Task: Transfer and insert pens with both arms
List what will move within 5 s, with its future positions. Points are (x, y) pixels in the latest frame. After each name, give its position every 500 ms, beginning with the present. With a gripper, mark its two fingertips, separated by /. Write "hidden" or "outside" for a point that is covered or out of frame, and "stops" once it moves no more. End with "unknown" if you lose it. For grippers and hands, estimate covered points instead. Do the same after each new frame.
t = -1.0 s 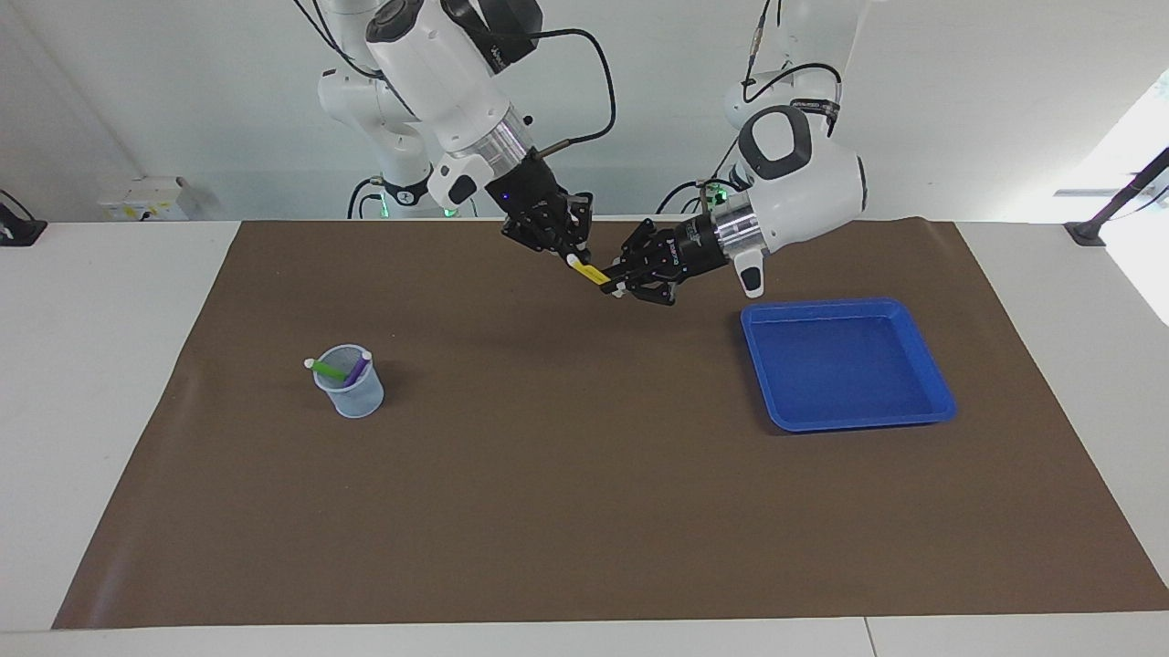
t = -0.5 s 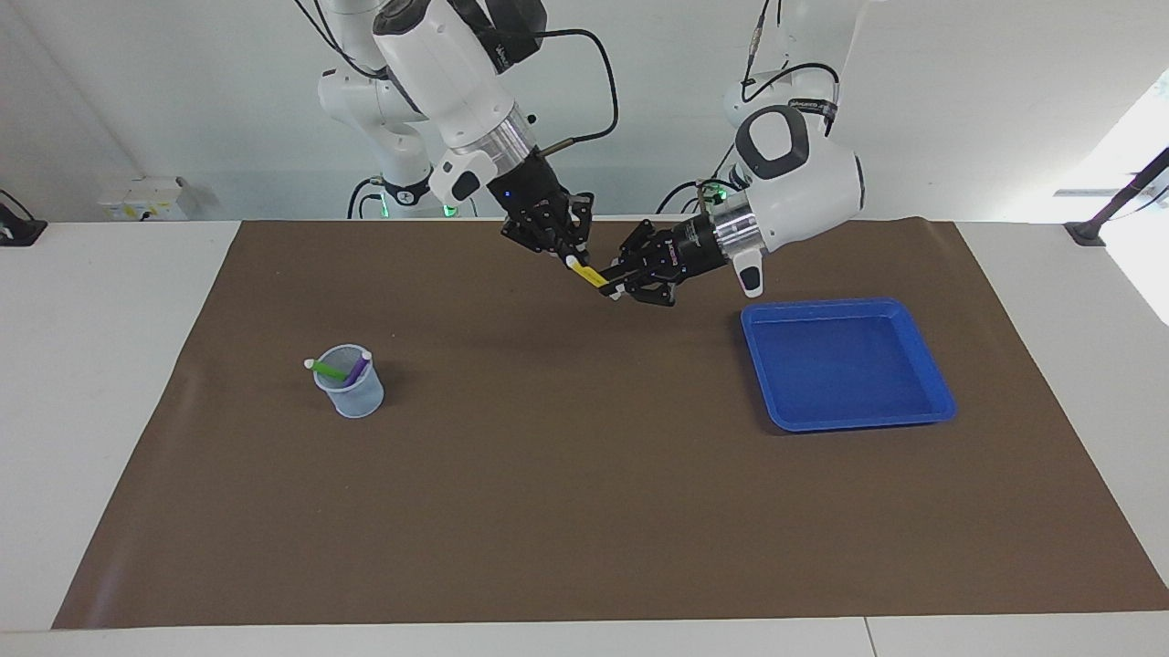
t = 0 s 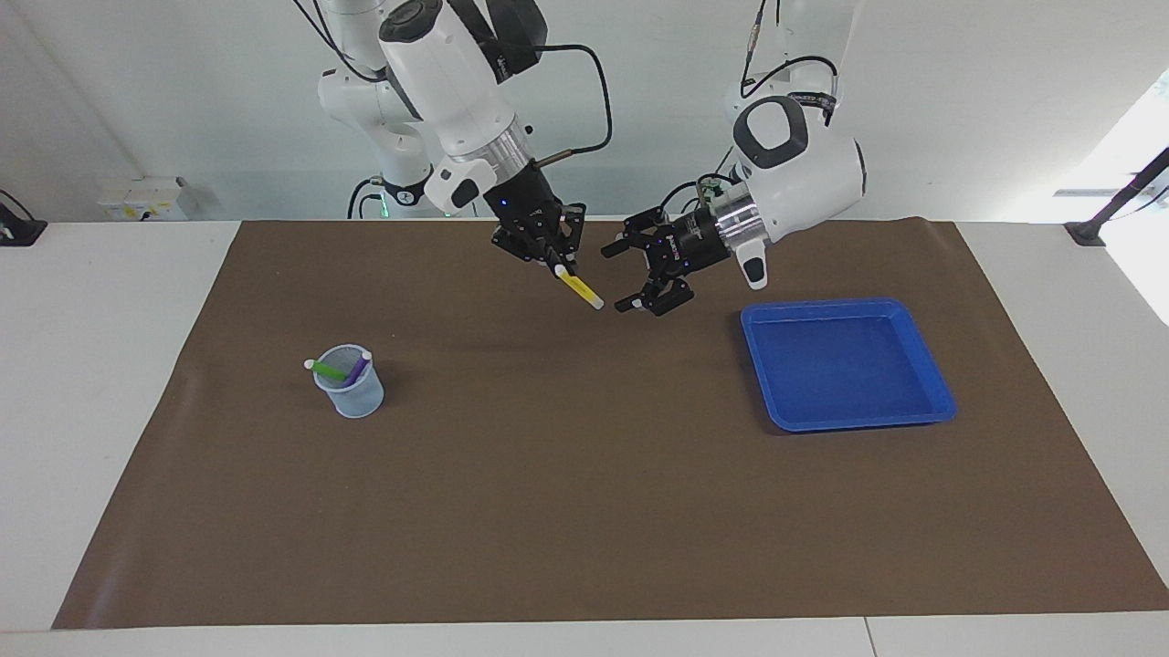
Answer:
yellow pen: (579, 288) (466, 314) (373, 341) (341, 352) (339, 349) (347, 371) (351, 383) stops
robot's left gripper: (618, 307)/(605, 258) (626, 312)/(611, 262) (664, 332)/(652, 287) (728, 338)/(731, 299) (808, 308)/(835, 279) (840, 250)/(895, 236) (878, 182)/(944, 177) (858, 222)/(921, 221) (860, 219)/(921, 222) (853, 215)/(914, 218) (852, 214)/(913, 218)
robot's right gripper: (561, 275)/(572, 273) (470, 302)/(481, 300) (358, 330)/(369, 327) (328, 340)/(339, 336) (329, 337)/(339, 332) (312, 339)/(353, 324) (284, 333)/(348, 317) (269, 291)/(337, 286) (265, 271)/(332, 271) (259, 256)/(327, 258) (263, 251)/(331, 253)

